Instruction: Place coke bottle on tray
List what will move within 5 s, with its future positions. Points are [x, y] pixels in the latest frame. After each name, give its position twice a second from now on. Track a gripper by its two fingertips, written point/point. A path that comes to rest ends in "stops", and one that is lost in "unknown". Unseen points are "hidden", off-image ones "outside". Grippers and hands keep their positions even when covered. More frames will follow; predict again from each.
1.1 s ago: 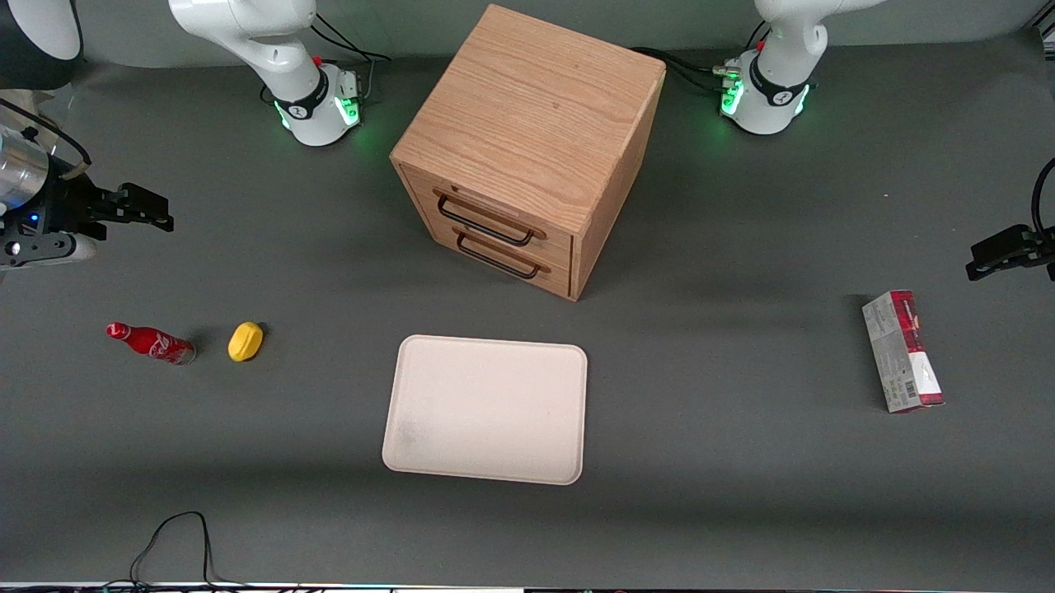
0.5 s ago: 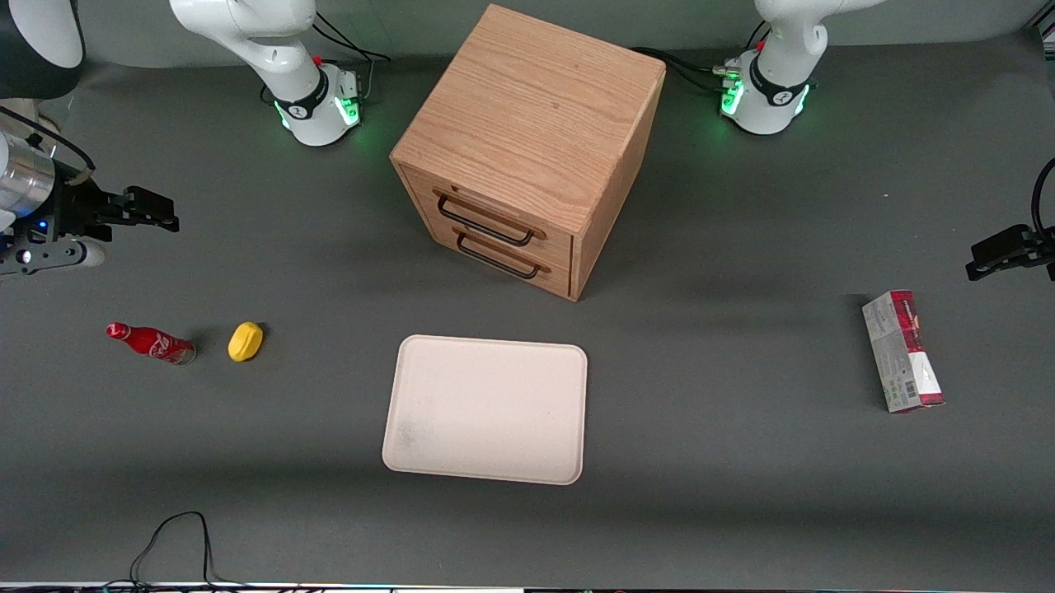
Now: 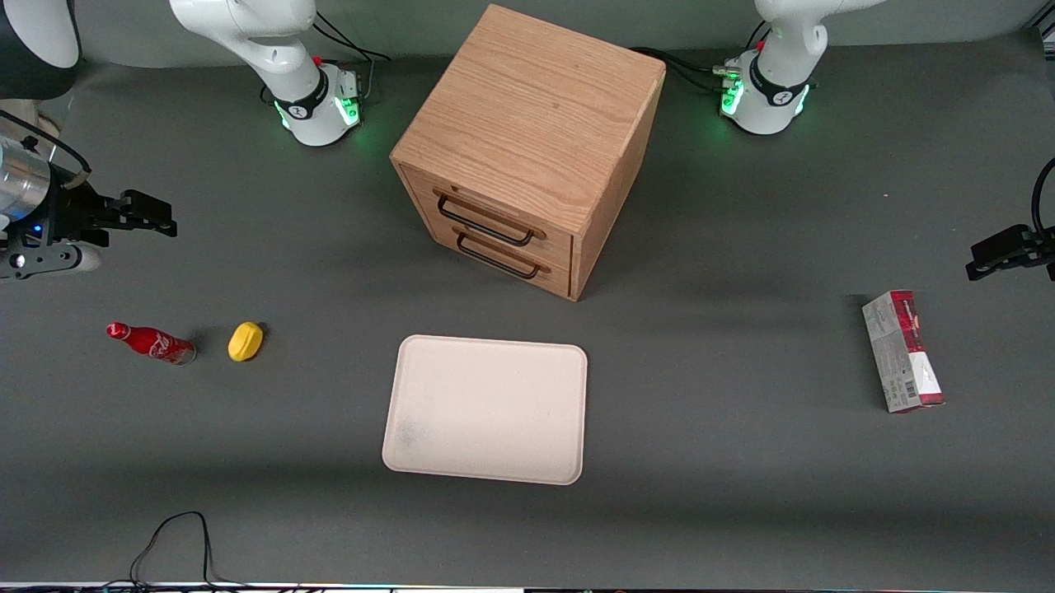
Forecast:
gripper: [112, 240]/[174, 231] [116, 243]/[177, 234] [76, 257]/[137, 250] [11, 300]/[73, 289] [50, 340]/[105, 329] [65, 340]/[116, 333] [89, 330]/[138, 324] [104, 328]/[151, 322] [106, 329]/[152, 323] [112, 330]/[151, 324] [126, 329]/[141, 327]

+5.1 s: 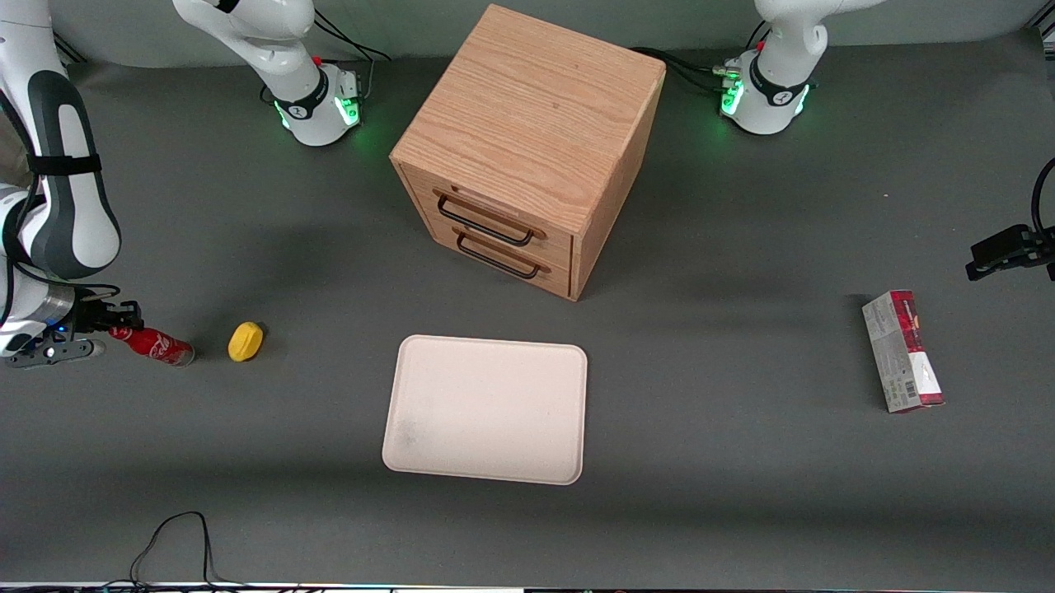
red coke bottle: [157, 344] [153, 347] [119, 351] [95, 338] [191, 366] [286, 395] [374, 421] [396, 430] stops
gripper: [126, 329]/[141, 327] [125, 331]/[140, 328] [84, 335]/[102, 332] [46, 318]/[66, 316] [155, 339]/[175, 338] [295, 367]/[312, 370] [360, 401]/[375, 406] [378, 408]/[392, 413] [381, 407]/[399, 413] [363, 403]/[408, 419] [341, 386]/[390, 402]

